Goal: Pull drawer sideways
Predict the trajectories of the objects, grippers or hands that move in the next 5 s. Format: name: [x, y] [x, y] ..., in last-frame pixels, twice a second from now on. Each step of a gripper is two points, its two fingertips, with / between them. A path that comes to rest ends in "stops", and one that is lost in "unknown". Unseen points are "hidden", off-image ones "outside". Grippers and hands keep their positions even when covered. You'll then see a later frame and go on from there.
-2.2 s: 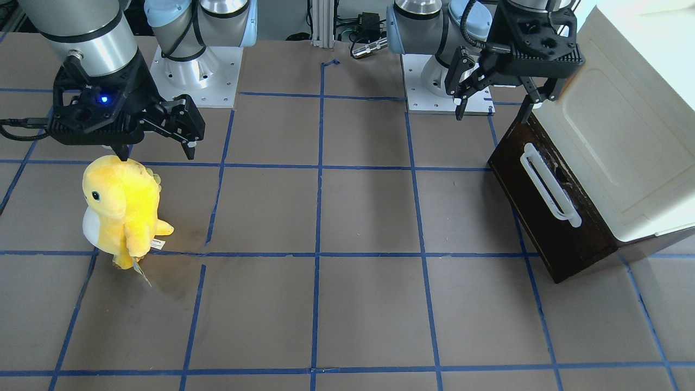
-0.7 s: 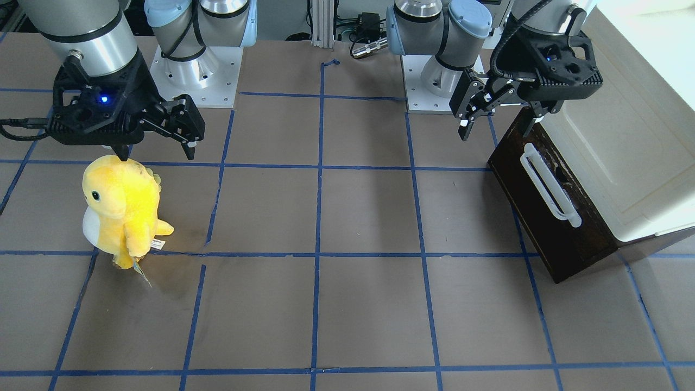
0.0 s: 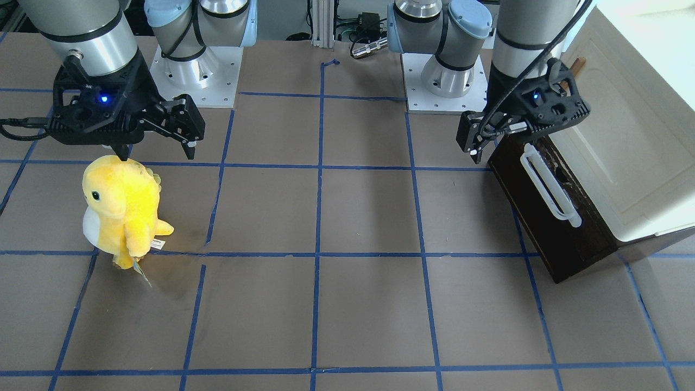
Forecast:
right gripper: [476, 162]/[529, 146] [505, 171]/[533, 158] [534, 180]/[537, 170] [540, 183]/[543, 173] [547, 186]/[550, 177] [553, 189]/[556, 180] [555, 190]/[558, 182] [557, 191]/[560, 183] [559, 192]/[561, 185] [558, 193]/[560, 186] [556, 194]/[557, 187]

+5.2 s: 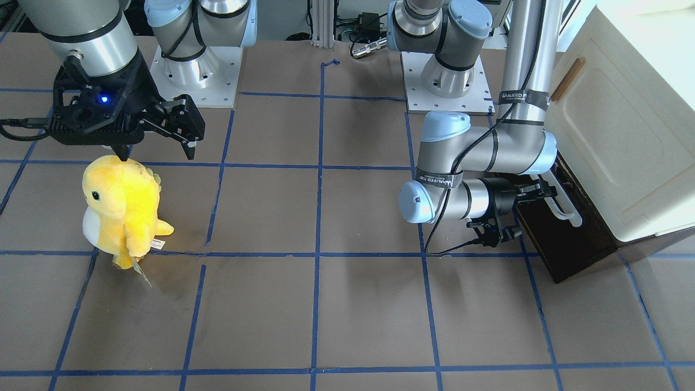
dark brown drawer with white handle: [594, 181] [592, 182] [588, 184] [582, 185] [574, 187] [567, 189] [561, 190] [555, 191] [551, 192] stops
right gripper: [555, 194]/[555, 188] [553, 196]/[553, 189] [547, 198]/[547, 191] [540, 200]/[539, 194] [531, 202]/[530, 196] [522, 204]/[520, 197] [516, 205]/[514, 198] [511, 207]/[509, 199] [506, 206]/[504, 198] [502, 201]/[503, 192] [498, 196]/[501, 185]

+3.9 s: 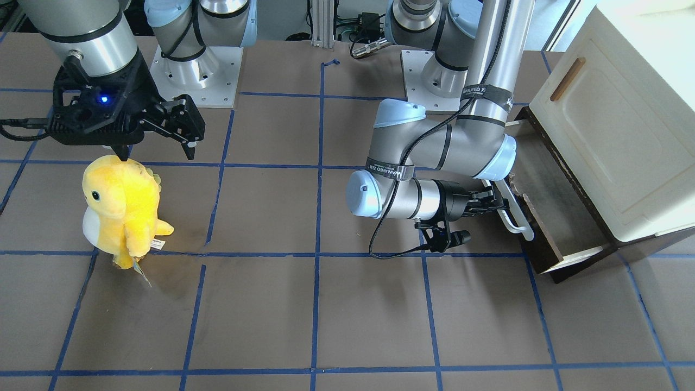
right gripper: [507, 207]/[505, 200] [503, 202]/[503, 193] [499, 197]/[501, 187] [495, 192]/[500, 181] [483, 171]/[507, 167] [470, 149]/[515, 152] [459, 132]/[521, 141] stops

